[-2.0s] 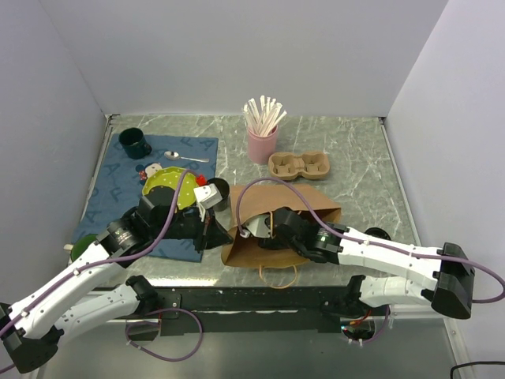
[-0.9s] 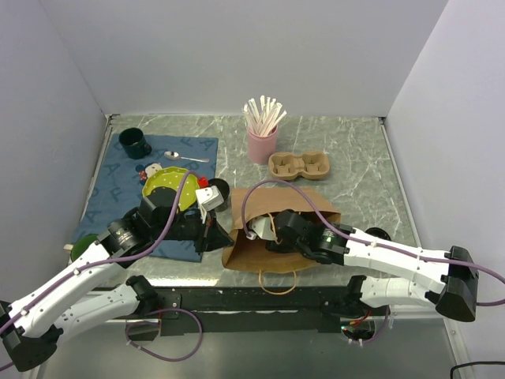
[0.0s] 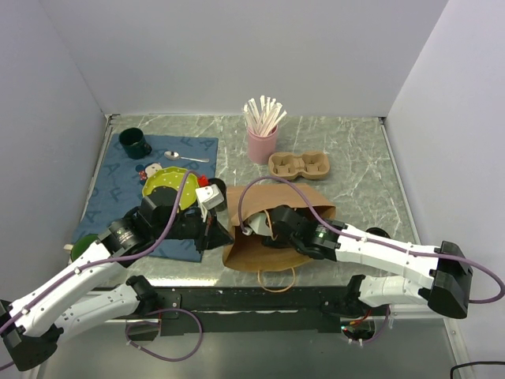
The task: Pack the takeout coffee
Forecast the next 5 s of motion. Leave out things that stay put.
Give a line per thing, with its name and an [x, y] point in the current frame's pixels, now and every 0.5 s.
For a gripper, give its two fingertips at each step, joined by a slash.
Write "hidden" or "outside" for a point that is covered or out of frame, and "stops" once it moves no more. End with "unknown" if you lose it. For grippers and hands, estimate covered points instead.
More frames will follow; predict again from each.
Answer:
brown paper bag: [276, 227] [275, 226] [275, 226] [275, 224] [275, 224] [274, 224] [273, 223] [269, 222] [267, 220] [267, 217] [274, 218]
black coffee cup without lid: [215, 194] [215, 194] [214, 194] [212, 194] [210, 193] [208, 192] [211, 188] [224, 178] [238, 171] [253, 169] [256, 169]
robot's left gripper: [234, 240]/[234, 240] [234, 239]/[234, 239] [235, 240]/[235, 240] [235, 239]/[235, 239] [236, 237]/[236, 237] [236, 236]/[236, 236] [237, 234]/[237, 234] [237, 232]/[237, 232] [237, 231]/[237, 231] [237, 229]/[237, 229] [240, 232]/[240, 232]
robot's right gripper: [285, 229]/[289, 208] [286, 228]/[291, 207] [286, 228]/[290, 206] [283, 226]/[288, 205] [284, 227]/[289, 206] [285, 226]/[291, 205] [282, 224]/[288, 204] [279, 224]/[286, 204] [276, 223]/[284, 204] [275, 221]/[283, 201] [287, 222]/[299, 202]

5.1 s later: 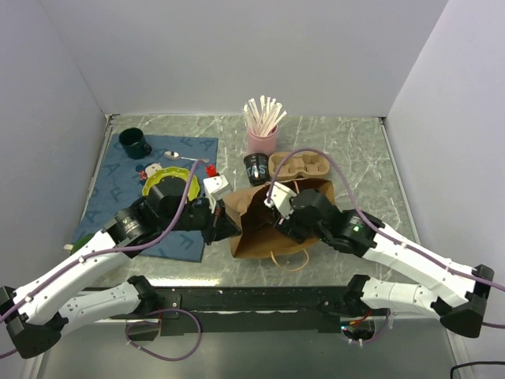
brown paper bag: [276, 218] [289, 216] [290, 216] [277, 194] [276, 197] [266, 224] [264, 225] [265, 224] [267, 214] [264, 211] [257, 213]
black coffee cup with lid: hidden [279, 201] [278, 212] [270, 203] [342, 126] [343, 164] [330, 205] [339, 224] [341, 233] [343, 231] [342, 222]
cardboard cup carrier: hidden hidden hidden hidden [266, 215] [261, 222] [255, 225] [257, 222] [257, 225] [256, 227] hidden
robot's left gripper: [241, 231]/[241, 231] [243, 209]/[243, 209] [240, 196]/[240, 196] [228, 201]/[228, 201] [223, 200]/[223, 200] [211, 213]/[211, 213] [208, 216]/[208, 216] [212, 213]/[212, 213] [214, 213]/[214, 213] [213, 214]/[213, 214] [210, 217]/[210, 217]
robot's right gripper: [288, 225]/[300, 204] [288, 216]/[301, 192] [286, 225]/[299, 202] [281, 219]/[292, 198] [334, 140]/[363, 138] [337, 170]/[361, 177] [323, 204]/[345, 210] [330, 222]/[353, 227] [331, 230]/[354, 235] [331, 222]/[357, 227] [331, 219]/[356, 225]

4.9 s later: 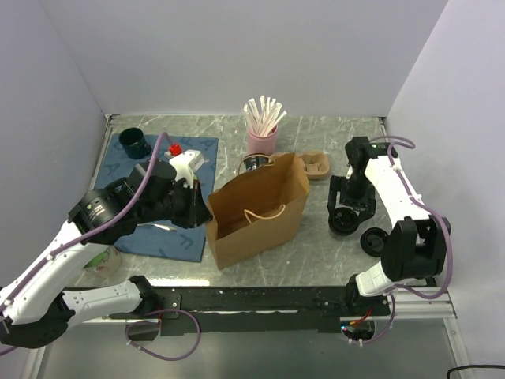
black coffee cup with lid: [343, 221] [336, 230] [337, 229] [339, 225] [314, 209] [305, 205] [307, 205] [312, 202] [323, 201] [328, 200] [320, 201]
robot's left gripper: [211, 216]/[211, 216] [205, 218]/[209, 220] [199, 203]/[221, 211] [209, 171]/[231, 184] [267, 152]/[290, 173] [242, 147]/[269, 162] [205, 169]/[233, 177] [201, 172]/[228, 179] [202, 171]/[229, 179] [200, 172]/[227, 180] [197, 172]/[224, 180]
robot's right gripper: [331, 218]/[357, 223] [325, 223]/[349, 230] [326, 222]/[350, 230] [326, 215]/[353, 225] [327, 207]/[351, 222] [321, 193]/[344, 202] [298, 180]/[318, 185] [302, 190]/[311, 192] [307, 196]/[312, 197] [318, 188]/[344, 190] [316, 184]/[338, 186]

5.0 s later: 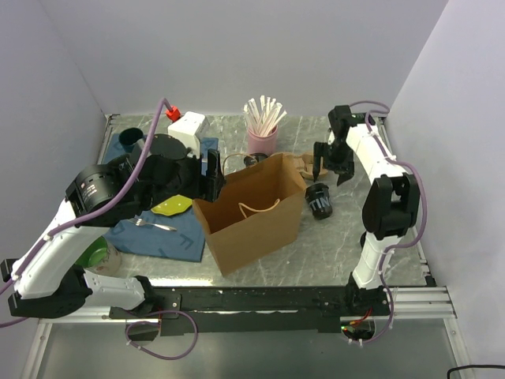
black coffee cup with lid: [320, 201] [317, 202] [320, 208] [330, 222] [344, 225] [348, 224] [346, 224] [344, 224] [342, 224] [347, 223] [357, 215]
robot's left gripper: [197, 172]/[224, 180] [198, 173]/[224, 180] [196, 175]/[222, 181] [198, 175]/[223, 182] [201, 176]/[226, 185] [203, 177]/[228, 188] [199, 179]/[224, 189] stops
robot's right gripper: [316, 182]/[337, 185] [317, 182]/[326, 187] [320, 190]/[322, 191] [324, 190]/[324, 190] [331, 203]/[347, 212] [348, 213]/[360, 225] [349, 218]/[359, 232] [350, 222]/[354, 229] [353, 223]/[355, 226] [358, 221]/[359, 222] [365, 209]/[366, 210]

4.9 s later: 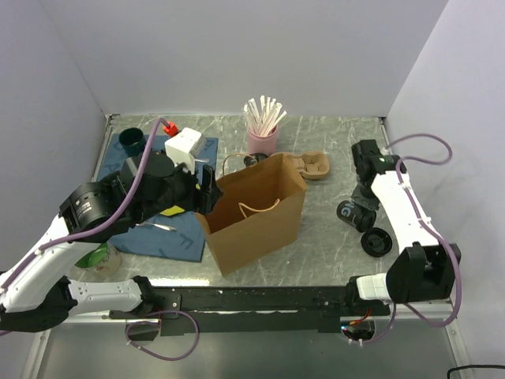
brown paper bag: [250, 214] [250, 214] [250, 214] [250, 214] [250, 214] [250, 214] [250, 214] [256, 214] [269, 213] [283, 211] [278, 228]
cardboard cup carrier: hidden hidden hidden hidden hidden hidden hidden hidden hidden [275, 227] [278, 244]
robot's left gripper: [197, 180]/[222, 192] [190, 181]/[214, 192] [181, 181]/[206, 192] [180, 184]/[206, 195] [178, 177]/[206, 187] [213, 155]/[236, 170] [277, 150]/[281, 177] [298, 158]/[294, 182] [302, 169]/[302, 170] [285, 152]/[285, 152] [249, 176]/[253, 177]
robot's right gripper: [365, 210]/[366, 211] [366, 196]/[367, 196] [354, 202]/[354, 201] [342, 203]/[346, 201] [328, 200]/[338, 198] [326, 178]/[339, 182] [330, 205]/[345, 209] [333, 220]/[349, 223] [335, 220]/[351, 223] [335, 216]/[352, 219] [334, 211]/[351, 213]

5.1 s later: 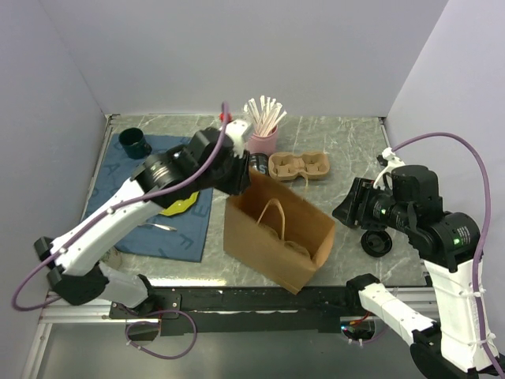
brown paper bag: [276, 231] [273, 233] [263, 228] [254, 224] [248, 225] stops
cardboard cup carrier: [279, 247] [278, 246] [269, 241] [260, 237] [256, 238] stops
robot's left gripper: [242, 180]/[250, 183] [217, 182]/[239, 191] [231, 186]/[232, 186] [212, 179]/[212, 179] [193, 182]/[211, 182] [184, 186]/[210, 188] [186, 189]/[211, 192] [186, 189]/[211, 192] stops
robot's right gripper: [333, 211]/[351, 213] [330, 210]/[347, 213] [337, 203]/[357, 210] [338, 192]/[367, 202] [355, 206]/[380, 216] [355, 203]/[379, 212] [353, 203]/[375, 211] stops

